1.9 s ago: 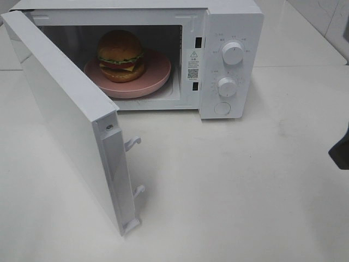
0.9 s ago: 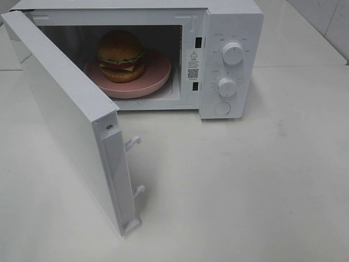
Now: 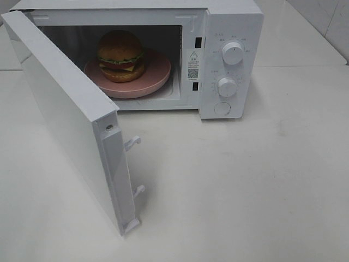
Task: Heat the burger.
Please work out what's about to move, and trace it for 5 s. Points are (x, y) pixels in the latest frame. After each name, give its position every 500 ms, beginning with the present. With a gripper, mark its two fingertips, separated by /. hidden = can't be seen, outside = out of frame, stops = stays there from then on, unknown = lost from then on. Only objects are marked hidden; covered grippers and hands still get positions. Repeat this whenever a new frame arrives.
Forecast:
white microwave door: (74, 116) (74, 116) (74, 116) (74, 116) (74, 116) (74, 116) (74, 116) (74, 116) (74, 116) (77, 113) (84, 107)
left gripper: outside outside outside outside outside outside outside outside (1, 95)/(3, 105) (20, 91)/(22, 101) (51, 86)/(54, 95)

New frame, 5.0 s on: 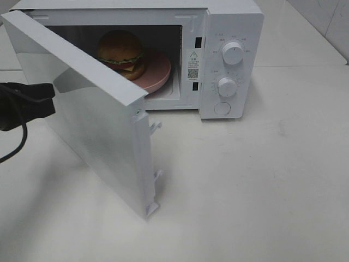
white microwave door: (84, 107) (101, 92) (111, 78) (111, 71) (111, 67) stops
left gripper: (51, 86)/(54, 95) (84, 82)/(87, 90) (115, 69)/(118, 77) (134, 59)/(138, 66) (152, 56)/(157, 62) (160, 60)/(165, 65) (136, 63)/(142, 68) (122, 104)/(128, 103) (97, 143)/(104, 134) (12, 100)/(19, 90) outside

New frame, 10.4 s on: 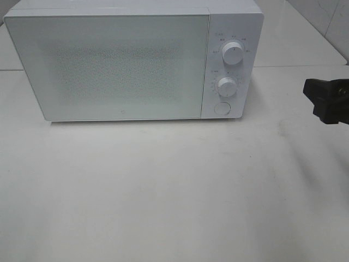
right gripper: (304, 91)/(308, 81) (284, 111)/(288, 101) (244, 131)/(248, 123) (219, 122)/(241, 120) (224, 106)/(262, 107) (215, 84)/(253, 84) (210, 82)/(246, 83) (205, 80)/(241, 82) (206, 80)/(241, 82) (213, 82)/(238, 84) (217, 82)/(236, 85)

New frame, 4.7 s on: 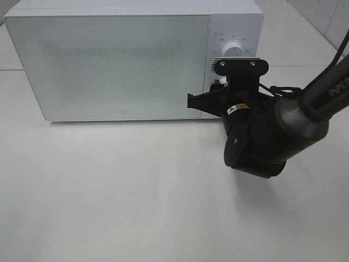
right gripper: (217, 82)/(236, 84) (218, 82)/(236, 86) (221, 78)/(233, 92) (223, 78)/(231, 94) (226, 77)/(227, 96) (228, 77)/(225, 95) (224, 81)/(223, 99) (216, 86)/(220, 105) (208, 91)/(218, 111) (203, 111)/(213, 123) (200, 142)/(206, 138)

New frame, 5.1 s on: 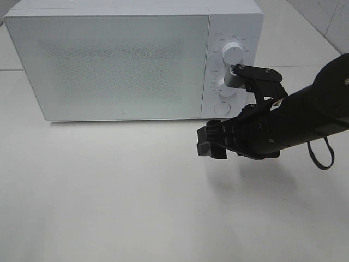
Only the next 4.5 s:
right gripper: (200, 148)/(205, 141) (253, 166)/(252, 155) (308, 180)/(303, 168) (348, 180)/(345, 171) outside outside outside outside outside (306, 74)/(308, 62)

